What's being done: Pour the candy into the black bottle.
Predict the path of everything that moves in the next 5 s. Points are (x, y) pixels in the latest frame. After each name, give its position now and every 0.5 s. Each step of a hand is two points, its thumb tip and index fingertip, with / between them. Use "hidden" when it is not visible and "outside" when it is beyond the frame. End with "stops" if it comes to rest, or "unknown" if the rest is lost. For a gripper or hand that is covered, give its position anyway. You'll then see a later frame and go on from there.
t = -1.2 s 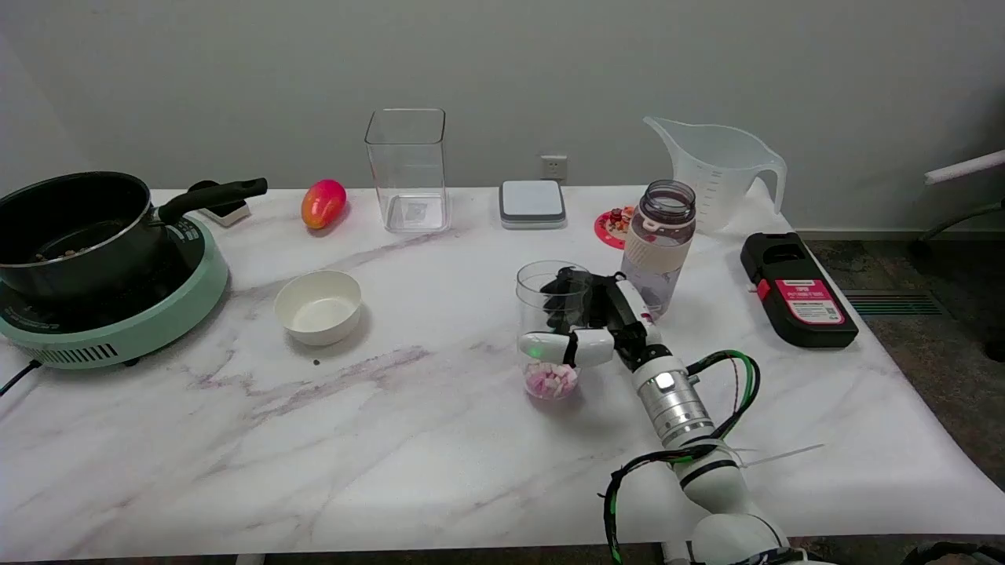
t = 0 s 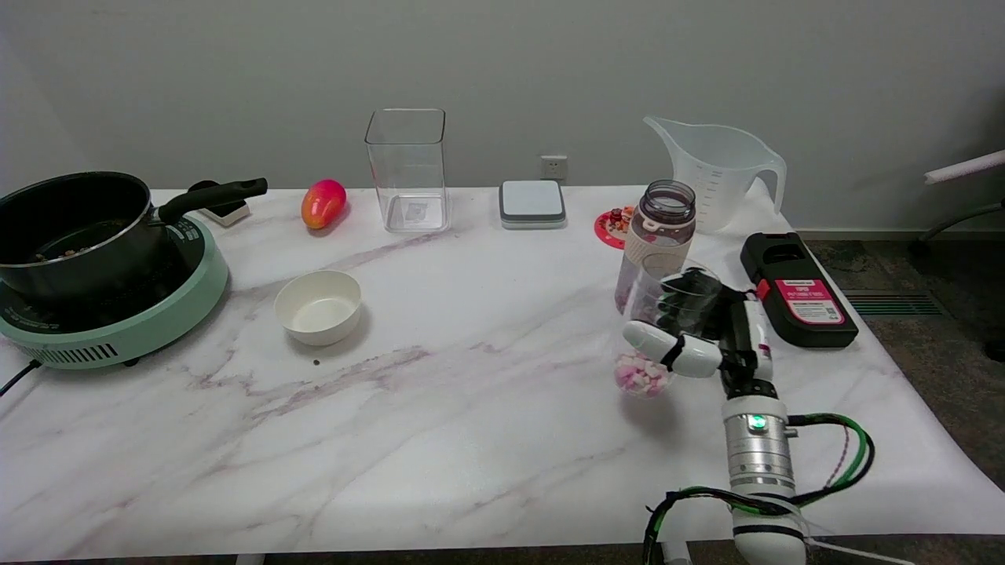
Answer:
clear plastic cup: (659, 323) (727, 284) (789, 241) (820, 188) (808, 166) (804, 153) (798, 147) (791, 141) (783, 148) (775, 157) (771, 159)
pink candies: (641, 374) (710, 336) (776, 296) (823, 248) (835, 220) (845, 198) (844, 186) (843, 173) (838, 173) (824, 173) (810, 172)
five-fingered robot hand: (625, 330)/(663, 284) (683, 292)/(733, 242) (736, 253)/(799, 196) (764, 213)/(830, 144) (757, 203)/(806, 126) (758, 197)/(793, 115) (754, 196)/(779, 111) (751, 195)/(765, 107) (748, 203)/(751, 115) (748, 212)/(741, 124) (748, 213)/(735, 126)

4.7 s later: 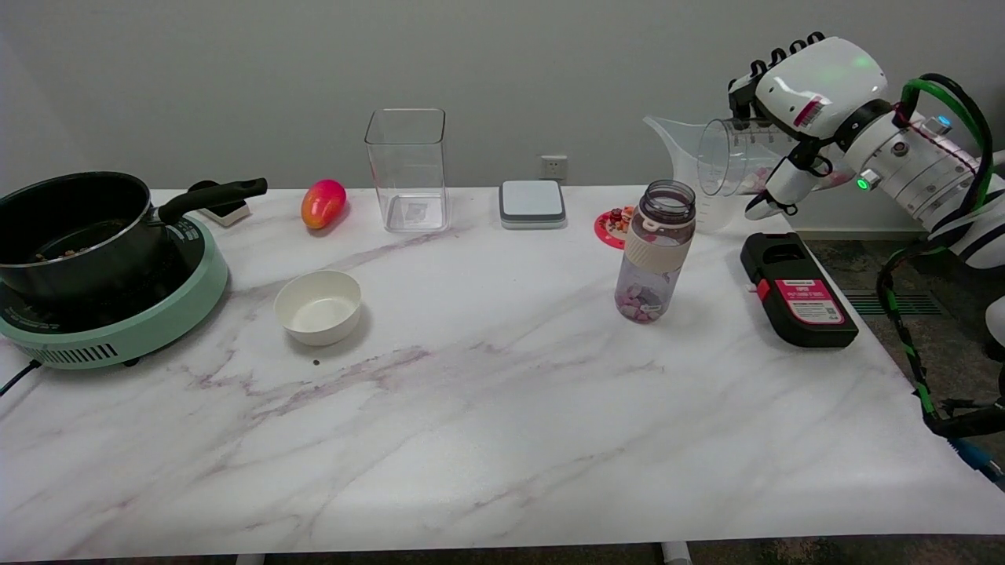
clear plastic cup: (773, 159) (769, 159) (763, 155) (756, 155) stops
pink candies: (817, 173) (806, 171) (793, 168) (784, 168) (778, 168) (774, 168) (736, 176) (703, 196) (678, 236) (652, 276) (642, 292)
five-fingered robot hand: (748, 213)/(738, 126) (749, 213)/(733, 126) (746, 209)/(727, 122) stops

